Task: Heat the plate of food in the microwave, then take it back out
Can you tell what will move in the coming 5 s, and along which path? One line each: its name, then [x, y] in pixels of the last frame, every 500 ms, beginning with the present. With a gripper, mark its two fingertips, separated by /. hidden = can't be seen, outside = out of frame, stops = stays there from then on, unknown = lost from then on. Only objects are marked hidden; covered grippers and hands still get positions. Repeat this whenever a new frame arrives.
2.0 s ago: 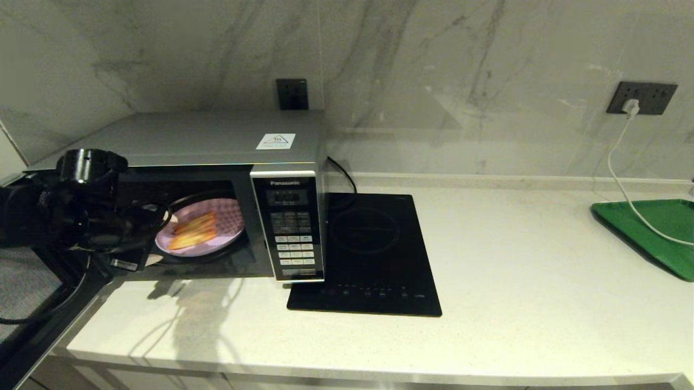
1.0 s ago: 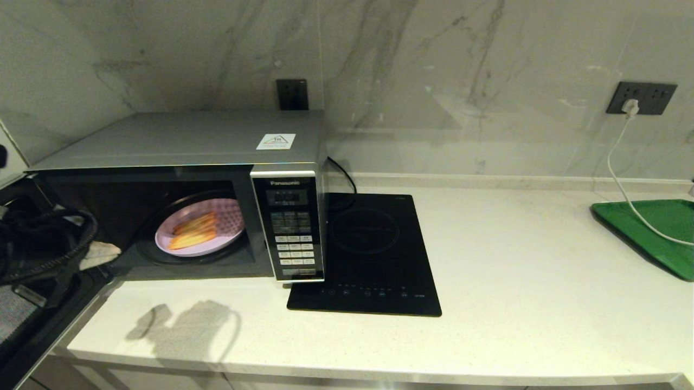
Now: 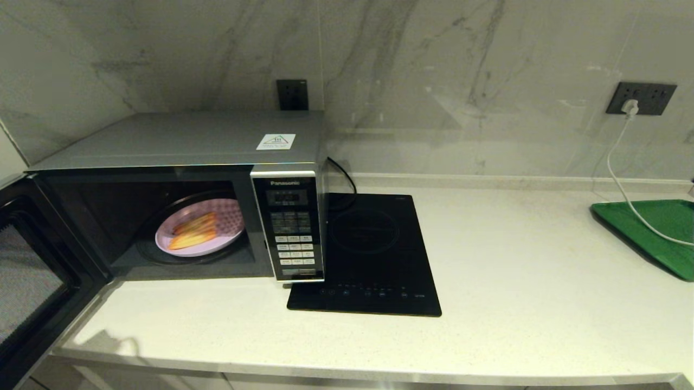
microwave door: [26, 282] [26, 282] [28, 285] [37, 295] [69, 298] [139, 260] [149, 242] [151, 234] stops
robot's left gripper: outside outside outside outside outside [55, 292]/[57, 291] [132, 232]/[133, 231] [201, 212]/[203, 211] [229, 218]/[230, 217] [238, 217]/[240, 216] [236, 215]/[237, 215]

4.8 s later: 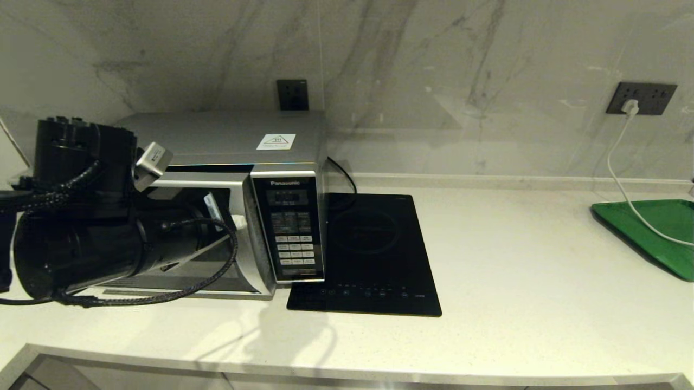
robot's left gripper: [242, 217]/[243, 216] [234, 219]/[235, 218] [238, 221]/[239, 221] [239, 222]/[240, 221] [235, 252]/[236, 251] [260, 270]/[261, 270] [299, 277]/[301, 276] [307, 279]/[309, 279] [313, 276]/[314, 276] [310, 272]/[311, 271] [309, 272]/[310, 272]

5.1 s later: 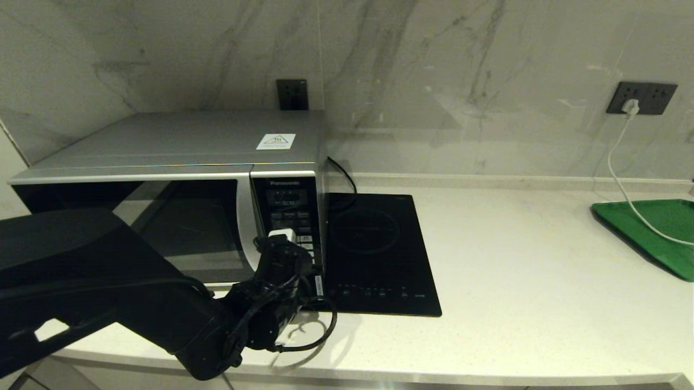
robot's left gripper: [309, 271]/[311, 271] [311, 271]/[312, 271] [305, 275]/[306, 275] [287, 294]/[288, 294] [181, 307]/[183, 306] outside outside outside outside outside [3, 371]/[5, 371]

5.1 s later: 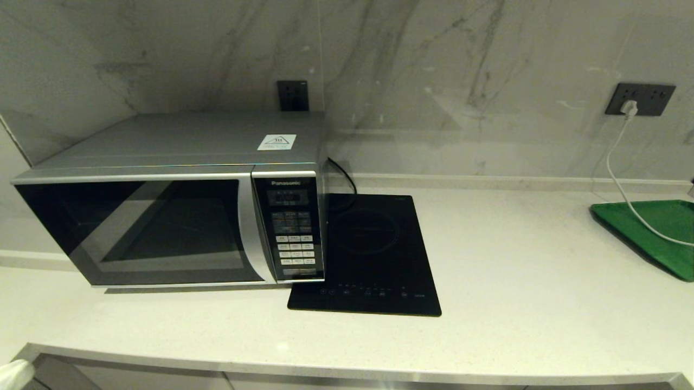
robot's left gripper: [21, 360]/[23, 361] [179, 329]/[179, 329] [225, 259]/[236, 256] [228, 261]/[237, 268] [233, 252]/[243, 259] [237, 245]/[247, 253] [239, 242]/[249, 251] [241, 244]/[255, 254] [245, 243]/[263, 255] [249, 243]/[266, 256] [259, 247]/[270, 263]

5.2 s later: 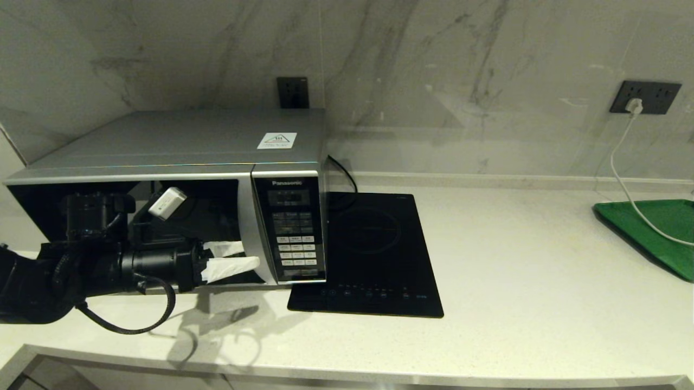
microwave door: [150, 227] [150, 228] [149, 239] [149, 241] [149, 241] [149, 241] [149, 241] [148, 241] [146, 246] [133, 264] [93, 275]
robot's left gripper: [262, 249]/[269, 267] [261, 253]/[262, 273] [247, 261]/[239, 280] [192, 264]/[194, 277] [107, 238]/[123, 244] [71, 155]/[73, 156] [112, 134]/[114, 134] [180, 158]/[182, 158] [195, 178]/[196, 178] [163, 197]/[165, 197] [8, 232]/[11, 232]

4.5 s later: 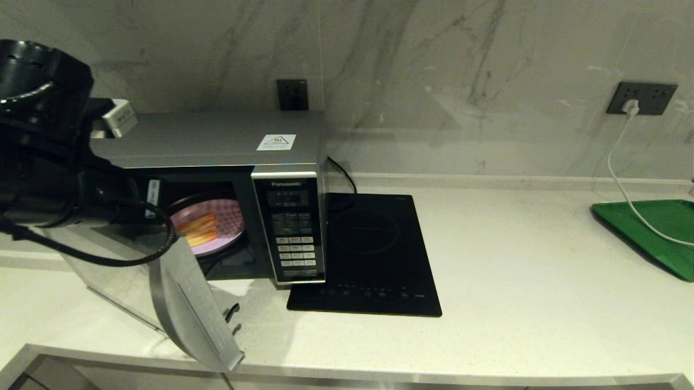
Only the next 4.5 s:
microwave door: [132, 265] [90, 276] [47, 286] [30, 290] stops
robot's left gripper: [158, 198]/[160, 198] outside outside outside [132, 292]/[138, 285] [156, 265]/[163, 223] [166, 286]/[174, 236] [173, 275]/[181, 224] [192, 285]/[203, 236] [193, 289]/[205, 240]

